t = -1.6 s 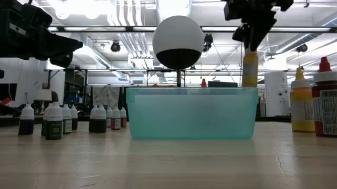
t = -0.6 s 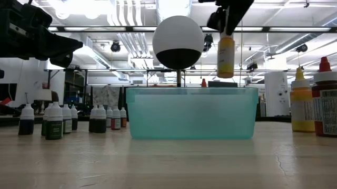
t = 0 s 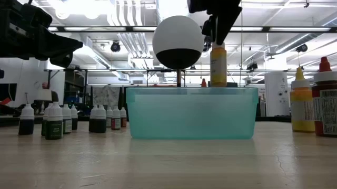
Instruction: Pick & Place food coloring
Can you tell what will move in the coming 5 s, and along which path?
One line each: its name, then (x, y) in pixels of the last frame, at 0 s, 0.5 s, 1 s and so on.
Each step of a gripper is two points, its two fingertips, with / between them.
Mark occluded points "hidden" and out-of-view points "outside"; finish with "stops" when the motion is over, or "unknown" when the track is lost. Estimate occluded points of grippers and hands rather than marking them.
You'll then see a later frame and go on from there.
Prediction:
yellow food coloring bottle: (219, 62) (214, 66) (208, 76) (207, 93) (208, 101) (210, 103) stops
robot's right gripper: (219, 44)/(217, 48) (213, 47)/(214, 51) (204, 58)/(207, 62) (204, 73)/(207, 75) (206, 81)/(208, 82) (206, 83)/(208, 85) (207, 87)/(210, 88) (207, 86)/(210, 88) (207, 73)/(211, 76) (218, 44)/(218, 51) (247, 41)/(243, 50)

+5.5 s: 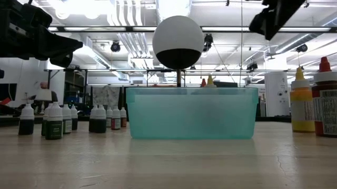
robot's right gripper: (278, 28)/(269, 38) (297, 28)/(281, 37) (306, 37)/(288, 45) (308, 39)/(289, 46) (307, 64)/(289, 67) (312, 63)/(292, 66) (310, 64)/(290, 67) (309, 71)/(289, 73) (309, 79)/(289, 80) (306, 80)/(287, 81) (309, 84)/(289, 85)

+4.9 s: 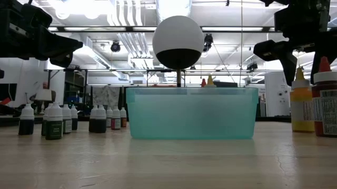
yellow food coloring bottle: (302, 102) (300, 99) (284, 83) (257, 70) (246, 64) (236, 59) (228, 64) (223, 71) (219, 75) (214, 79) (214, 87)
robot's right gripper: (309, 84)/(289, 85) (304, 86)/(293, 86) (286, 65)/(276, 67) (258, 52)/(250, 54) (245, 50)/(239, 53) (235, 36)/(229, 39) (231, 48)/(224, 50) (223, 47)/(216, 48) (215, 51)/(208, 51) (216, 58)/(207, 57) (216, 70)/(206, 69)

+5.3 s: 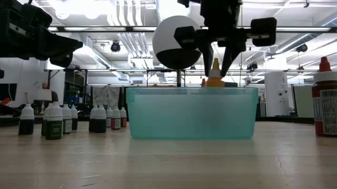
yellow food coloring bottle: (215, 93) (215, 95) (220, 102) stops
robot's right gripper: (219, 74)/(209, 74) (217, 76)/(207, 76) (225, 83)/(215, 83) (227, 84)/(213, 84) (225, 74)/(210, 74) (226, 40)/(212, 42) (227, 29)/(218, 32) (242, 28)/(242, 28) (279, 4)/(279, 4) outside outside

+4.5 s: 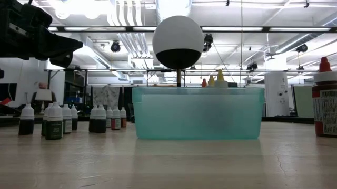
robot's right gripper: outside outside outside (335, 32)/(335, 32) (321, 38)/(321, 38) (322, 41)/(321, 41) (334, 38)/(309, 48) outside/(303, 52) outside/(298, 62) outside/(302, 79) outside/(300, 82)

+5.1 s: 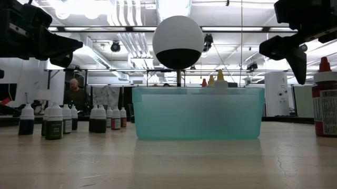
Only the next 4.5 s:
red food coloring bottle: (328, 100) (327, 100) (326, 99) (322, 90) (302, 57) (269, 44) (236, 35) (223, 45) (224, 58) (232, 78)
robot's right gripper: outside/(301, 83) outside/(308, 85) (331, 82)/(315, 85) (329, 74)/(312, 77) (309, 35)/(293, 41) (276, 21)/(263, 28) (241, 18)/(230, 22) (234, 30)/(222, 31) (231, 46)/(219, 45) (237, 62)/(224, 62)

